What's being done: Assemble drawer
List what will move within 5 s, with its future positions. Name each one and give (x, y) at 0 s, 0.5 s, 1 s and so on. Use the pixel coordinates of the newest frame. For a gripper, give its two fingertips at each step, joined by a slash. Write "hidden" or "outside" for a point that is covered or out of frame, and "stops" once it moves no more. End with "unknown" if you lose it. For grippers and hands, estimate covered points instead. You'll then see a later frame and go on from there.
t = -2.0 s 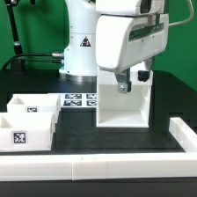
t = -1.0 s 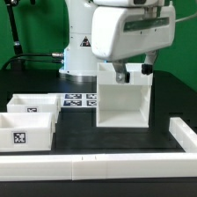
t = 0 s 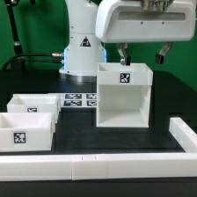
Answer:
white drawer housing: (124, 95) (124, 95) (124, 95) (123, 95) (121, 96) (122, 99) (127, 112) (130, 111) (127, 111) (136, 110) (143, 109)
gripper: (129, 65)/(157, 63) (128, 71)/(156, 71) (132, 75)/(158, 75) (143, 75)/(148, 75) (144, 75)/(146, 75) (145, 77)/(146, 77) (153, 88)/(155, 88) (157, 88)/(159, 88) (159, 90)/(162, 90) (165, 90)/(167, 90) (158, 90)/(160, 91)

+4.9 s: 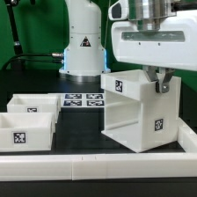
white drawer housing: (141, 109) (150, 108) (156, 114) (161, 119) (163, 121) (163, 121) (162, 120) (160, 119) stops
gripper: (159, 91)/(160, 91) (161, 91)/(162, 91) (164, 97)/(165, 97) (170, 105)/(171, 105) (172, 106)/(173, 107) (166, 103)/(181, 112) (165, 91)/(190, 101) (149, 71)/(179, 74) (130, 72)/(168, 70) (88, 80)/(126, 76) (86, 80)/(123, 76)

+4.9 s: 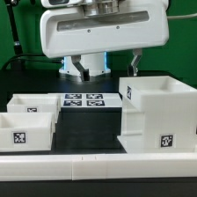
white drawer with knob: (22, 131) (22, 131) (22, 131) (22, 131) (22, 131) (22, 131) (23, 131) (24, 130) (24, 129) (29, 126) (40, 120)
gripper: (89, 80)/(127, 76) (58, 85)/(94, 84) (47, 110)/(82, 110) (46, 110)/(81, 110) (32, 117)/(67, 116) (36, 127)/(69, 127) (35, 130)/(69, 129) (47, 130)/(57, 129) (51, 130)/(53, 129) (51, 129)/(53, 129) (64, 117)/(66, 117)

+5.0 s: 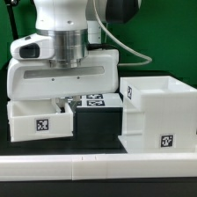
white drawer with knob: (40, 120) (46, 124) (58, 128) (71, 130) (86, 131) (96, 134) (100, 136) (105, 137) (109, 137) (113, 138) (114, 138)
gripper: (64, 117)/(66, 117) (64, 120)/(66, 119) (67, 120)/(69, 119) (72, 123)/(73, 122) (70, 123)/(70, 123) (81, 129)/(81, 128) (84, 130)/(84, 129) (87, 131)/(87, 130) (93, 132)/(93, 131) (97, 134)/(97, 133) (97, 134)/(97, 133)

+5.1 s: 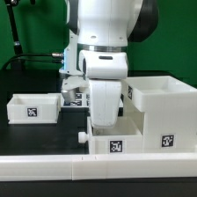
gripper: (97, 134)/(97, 133) (96, 134)/(96, 133) (94, 134)/(94, 133) (96, 134)/(96, 133) (95, 134)/(94, 134) (94, 134)/(93, 133) (94, 134)/(93, 134) (93, 134)/(93, 134) (92, 135)/(91, 134) stops

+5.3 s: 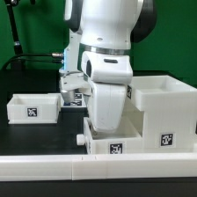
white drawer housing: (160, 117) (160, 117) (160, 117) (160, 117) (162, 118) (164, 118) (164, 119) stops
white drawer with knob: (112, 140) (111, 140) (110, 140) (113, 140) (117, 140) (120, 139) (119, 139) stops
gripper: (93, 135)/(93, 134) (91, 135)/(91, 134) (90, 135)/(89, 134) (94, 135)/(93, 134) (96, 135)/(96, 134) (104, 135)/(104, 134) (104, 135)/(104, 134) (101, 124)/(101, 113) (72, 108)/(72, 96) (66, 121)/(64, 107) (60, 132)/(59, 117)

